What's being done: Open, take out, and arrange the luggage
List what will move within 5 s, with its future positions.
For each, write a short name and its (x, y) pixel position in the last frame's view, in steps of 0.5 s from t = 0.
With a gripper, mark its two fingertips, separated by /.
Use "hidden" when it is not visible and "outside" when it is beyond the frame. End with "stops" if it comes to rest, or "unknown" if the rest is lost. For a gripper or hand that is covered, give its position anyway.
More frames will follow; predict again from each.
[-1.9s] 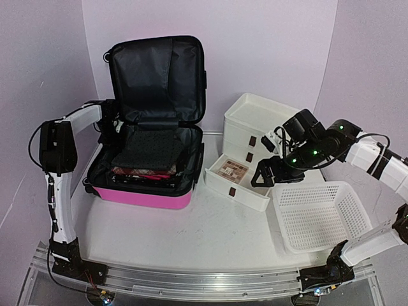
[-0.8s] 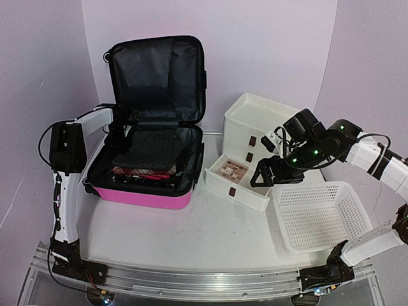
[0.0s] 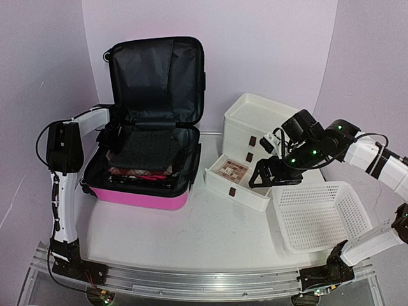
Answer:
flat pale pink box: (110, 155) (110, 155) (111, 151) (113, 147) (114, 143) (160, 168) (183, 185) (194, 195) (212, 195) (257, 185) (257, 183)
robot's left gripper: (104, 151)/(111, 153) (106, 153)/(112, 155) (107, 155)/(111, 155) (109, 152)/(112, 152) (111, 140)/(114, 140) (154, 149)/(155, 148) (184, 192)/(185, 192) (189, 191)/(189, 191) (171, 172)/(176, 174) (146, 160)/(156, 164) (142, 165)/(152, 168)
robot's right gripper: (250, 185)/(272, 184) (249, 186)/(271, 185) (249, 187)/(272, 186) (249, 188)/(272, 187) (251, 188)/(273, 186) (224, 184)/(238, 186) (201, 199)/(206, 200) (200, 200)/(201, 201) (210, 203)/(211, 203) (260, 181)/(261, 178) (254, 180)/(255, 178)

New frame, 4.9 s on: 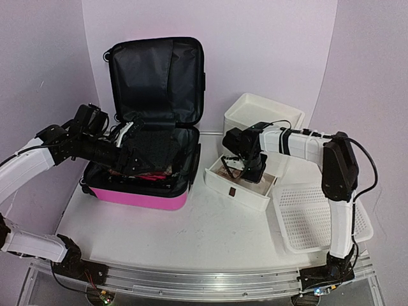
white drawer with brown handle: (240, 182) (240, 182) (240, 182) (240, 182) (243, 179) (247, 175) (248, 172) (249, 169) (254, 162) (267, 156) (273, 153)
white drawer cabinet: (263, 139) (263, 139) (263, 139) (263, 139) (263, 139) (263, 139) (263, 139) (264, 138) (274, 134) (289, 131) (297, 129)
robot's left gripper: (144, 166)/(154, 169) (135, 166)/(146, 171) (136, 168)/(147, 172) (138, 169)/(150, 173) (134, 166)/(145, 170) (131, 168)/(142, 172) (131, 169)/(142, 173) (125, 166)/(135, 170) (123, 169)/(133, 172) (124, 172)/(135, 173) (127, 173)/(139, 173)
robot's right gripper: (256, 178)/(257, 175) (256, 181)/(258, 176) (252, 182)/(260, 170) (221, 204)/(235, 196) (227, 204)/(245, 188) (240, 191)/(256, 174) (228, 190)/(243, 176) (215, 178)/(230, 163) (227, 160)/(244, 148) (245, 148)/(263, 140) (247, 147)/(265, 139)

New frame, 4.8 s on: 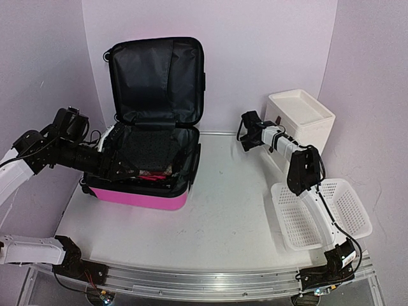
white perforated basket: (319, 214) (319, 214) (319, 214) (319, 214) (304, 205) (274, 191) (251, 187) (245, 187) stops
robot's left gripper: (127, 173)/(138, 173) (127, 167)/(141, 167) (133, 168)/(146, 169) (127, 173)/(139, 175) (125, 176)/(136, 178) (120, 175)/(130, 176) (125, 178)/(136, 178) (131, 176)/(145, 179) (152, 160)/(154, 176) (158, 165)/(158, 178) (157, 159)/(157, 160)
robot's right gripper: (250, 145)/(268, 138) (217, 149)/(238, 140) (276, 214)/(301, 205) (276, 215)/(293, 212) (264, 211)/(270, 211) (219, 183)/(224, 184) (193, 175)/(206, 182) (216, 174)/(241, 174) (254, 206)/(276, 200) (244, 193)/(267, 192) (204, 159)/(228, 170)

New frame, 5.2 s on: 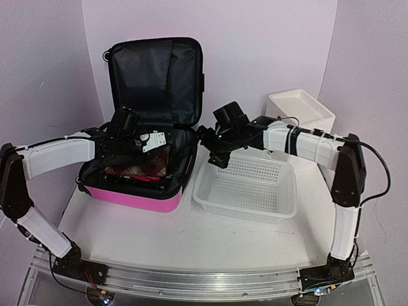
dark grey dotted cloth: (138, 147) (139, 150) (140, 152) (143, 156) (154, 160) (161, 163) (161, 162) (166, 160) (201, 153) (236, 173) (239, 179)
robot's left gripper: (153, 148)/(154, 149) (154, 152)/(155, 152) (156, 155)/(157, 156) (147, 146)/(156, 162) (120, 147)/(132, 141) (133, 160)/(144, 151) (139, 159)/(146, 152) (142, 150)/(143, 149) (178, 133)/(179, 133) (222, 163)/(224, 163) (221, 165)/(223, 164)
robot's right gripper: (189, 145)/(209, 161) (161, 140)/(174, 160) (158, 146)/(164, 157) (162, 150)/(162, 152) (173, 151)/(174, 153) (180, 154)/(181, 156) (179, 151)/(180, 153) (181, 151)/(181, 152) (221, 145)/(222, 146) (263, 169)/(264, 170) (260, 180)/(261, 181)

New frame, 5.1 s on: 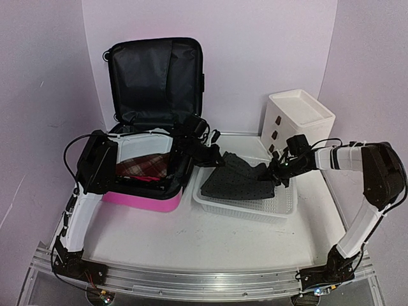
dark grey dotted cloth: (238, 179) (238, 180) (242, 186) stops
robot's left gripper: (221, 165)/(223, 165) (221, 166)/(222, 166) (208, 157)/(219, 156) (216, 161)/(228, 162) (169, 152)/(181, 154) (135, 161)/(148, 164) (127, 165)/(141, 168) (118, 166)/(139, 167) (159, 154)/(170, 160) (163, 171)/(169, 179) (161, 171)/(162, 172)
robot's right gripper: (260, 179)/(261, 180) (258, 179)/(259, 180) (259, 179)/(269, 183) (266, 173)/(279, 173) (257, 183)/(264, 183) (233, 165)/(240, 166) (230, 174)/(239, 174) (254, 184)/(266, 183) (251, 166)/(267, 167) (252, 170)/(267, 172) (235, 169)/(251, 173)

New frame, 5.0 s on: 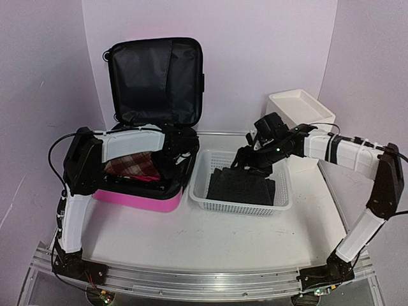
red plaid cloth: (141, 157) (136, 155) (136, 156) (136, 158) (136, 161) (144, 164) (165, 165) (192, 171) (219, 177) (234, 181) (239, 183)
robot's left gripper: (161, 171)/(162, 172) (149, 152)/(150, 153) (150, 157)/(151, 158) (151, 158)/(152, 159) (152, 161)/(153, 162) (132, 143)/(146, 150) (120, 159)/(134, 165) (123, 163)/(137, 167) (124, 163)/(138, 167) stops
robot's right gripper: (232, 168)/(248, 173) (194, 138)/(209, 156) (162, 140)/(174, 161) (157, 146)/(167, 165) (159, 149)/(164, 157) (162, 151)/(163, 152) (179, 143)/(181, 145) (237, 164)/(239, 165) (243, 168)/(245, 169) (253, 167)/(254, 168) (265, 172)/(280, 173)

